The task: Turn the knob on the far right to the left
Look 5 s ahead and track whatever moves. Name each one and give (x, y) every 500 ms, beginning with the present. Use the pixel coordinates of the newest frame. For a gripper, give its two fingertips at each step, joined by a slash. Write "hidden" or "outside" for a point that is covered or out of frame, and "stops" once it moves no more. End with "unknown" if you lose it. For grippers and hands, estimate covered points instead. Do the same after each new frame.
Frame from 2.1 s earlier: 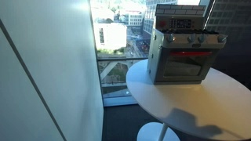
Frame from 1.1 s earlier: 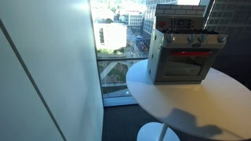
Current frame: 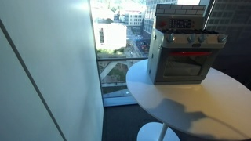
gripper: outside outside outside outside outside outside outside/(249, 24) outside/(242, 28) outside/(235, 29) (242, 39)/(227, 29) (237, 38)/(224, 28)

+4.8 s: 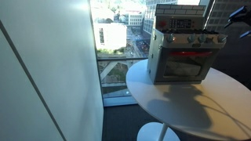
gripper: (239, 38)/(225, 28) (236, 39)/(223, 28) (233, 40)/(220, 29) (230, 39)/(218, 29) (225, 38)/(217, 30) (223, 37)/(221, 36) (223, 37)/(222, 36) (224, 37)/(222, 36) (225, 37)/(223, 36) (228, 38)/(225, 37) (235, 39)/(227, 37)

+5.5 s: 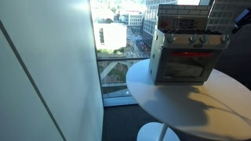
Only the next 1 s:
gripper: outside/(233, 34) outside/(249, 36) outside

